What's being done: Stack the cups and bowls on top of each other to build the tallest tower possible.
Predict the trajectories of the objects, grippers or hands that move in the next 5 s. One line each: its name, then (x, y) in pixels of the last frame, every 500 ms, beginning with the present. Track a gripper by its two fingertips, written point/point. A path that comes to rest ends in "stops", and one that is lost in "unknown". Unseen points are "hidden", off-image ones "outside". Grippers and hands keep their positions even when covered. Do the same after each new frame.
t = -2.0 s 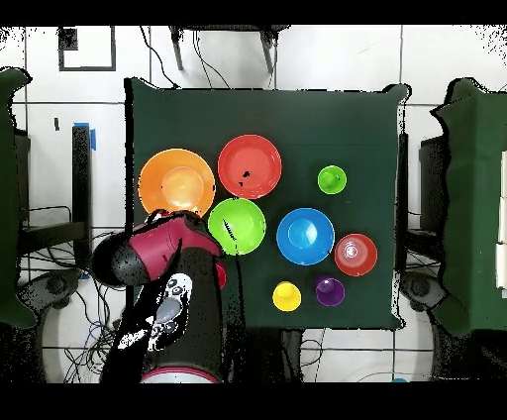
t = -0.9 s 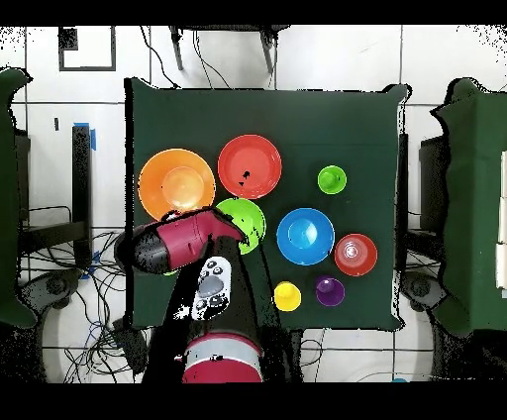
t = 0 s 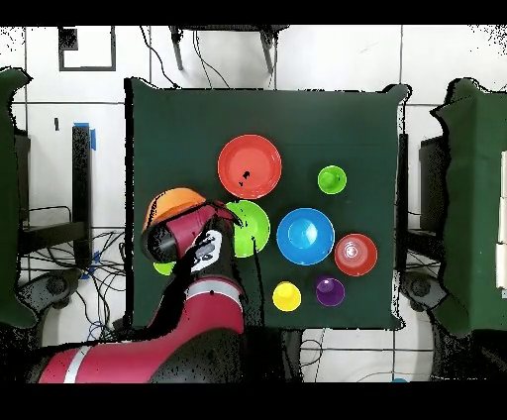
large orange bowl: (181, 217) (192, 210) (187, 208) (174, 197) (174, 196) (174, 196) (174, 196) (174, 196) (179, 197) (184, 200) (184, 200)
gripper: (200, 224)/(210, 231) (208, 226)/(208, 226) (206, 221)/(206, 221) (210, 210)/(210, 210) (214, 207)/(214, 207) (197, 199)/(203, 206) (194, 194)/(206, 205) (191, 192)/(204, 200) (193, 204)/(207, 212) (199, 210)/(212, 216) (197, 210)/(211, 217)

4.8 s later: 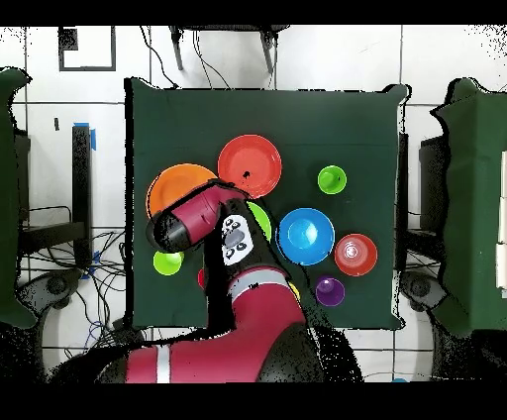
gripper: (199, 211)/(212, 217) (200, 205)/(213, 214) (201, 199)/(215, 208) (195, 210)/(209, 216) (210, 208)/(224, 213) (239, 203)/(255, 207) (221, 186)/(237, 188) (208, 201)/(224, 203) (214, 217)/(230, 219) (208, 218)/(223, 220) (204, 227)/(219, 229)

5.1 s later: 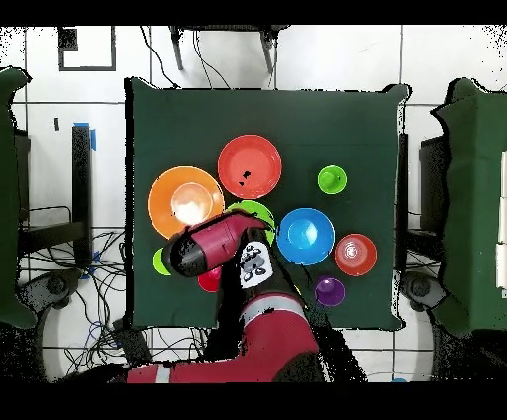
large orange bowl: (186, 204) (184, 220) (190, 229) (201, 223) (185, 223) (173, 213) stops
green bowl: (248, 229) (250, 229) (252, 229) (252, 230) (260, 229) (264, 231) (271, 246) (270, 218) (268, 178) hidden (237, 164)
blue bowl: (305, 236) (307, 236) (311, 237) (312, 237) (317, 238) stops
lime green cup: (168, 261) (167, 269) (170, 281) (175, 289) stops
gripper: (205, 230)/(220, 231) (212, 237)/(226, 238) (216, 231)/(230, 232) (234, 229)/(235, 229) (237, 228)/(238, 229) (238, 228)/(239, 228) (248, 244)/(248, 244) (246, 212)/(246, 212) (244, 162)/(244, 162) (237, 148)/(251, 155) (233, 142)/(249, 150)

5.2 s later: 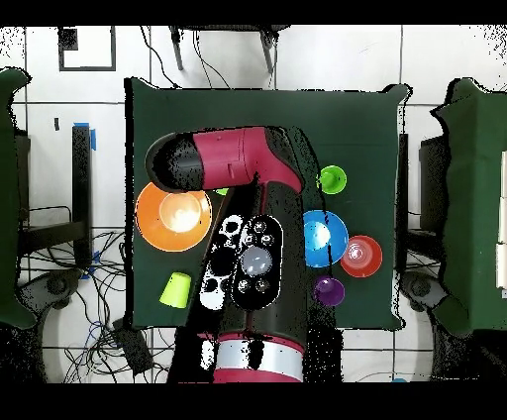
large orange bowl: (173, 213) (173, 213) (173, 213) (173, 213) (173, 213) (173, 213) (176, 212) (185, 215) (193, 223) stops
gripper: (233, 139)/(249, 147) (231, 136)/(247, 143) (231, 163)/(247, 169) (225, 185)/(239, 191) (211, 194)/(225, 201) (198, 207)/(212, 213) (198, 214)/(212, 220) (200, 233)/(213, 238) (200, 235)/(213, 239) (204, 235)/(210, 238) (211, 232)/(211, 232)

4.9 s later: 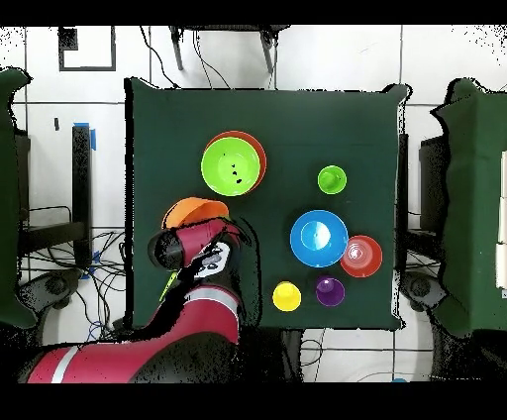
large orange bowl: (196, 227) (194, 223) (193, 227) (185, 226) (181, 227) (185, 221) (180, 217) (169, 223) (148, 200) stops
gripper: (210, 233)/(210, 233) (214, 230)/(214, 230) (221, 228)/(221, 228) (220, 222)/(233, 228) (217, 216)/(230, 222) (212, 200)/(224, 208) (204, 200)/(216, 208) (196, 202)/(202, 206) (193, 200)/(193, 200) (192, 202)/(192, 202) (186, 198)/(186, 198)

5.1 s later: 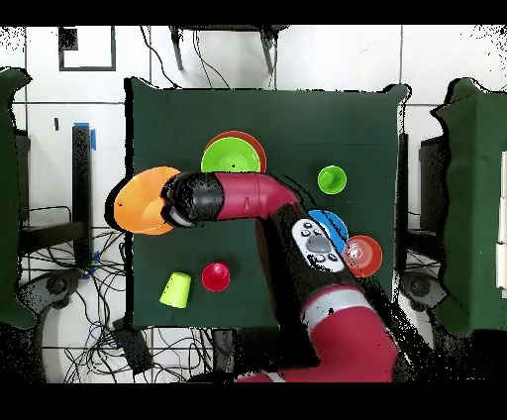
large orange bowl: (150, 201) (161, 177) (164, 152) (175, 158) (199, 167) (216, 167) (231, 165) stops
gripper: (186, 196)/(186, 196) (203, 170)/(203, 170) (202, 141)/(202, 141) (212, 151)/(212, 151) (242, 158)/(242, 158) (246, 158)/(251, 160) (233, 155)/(247, 159) (228, 153)/(242, 157) (230, 183)/(246, 186) (265, 211)/(282, 212) (278, 201)/(295, 201)

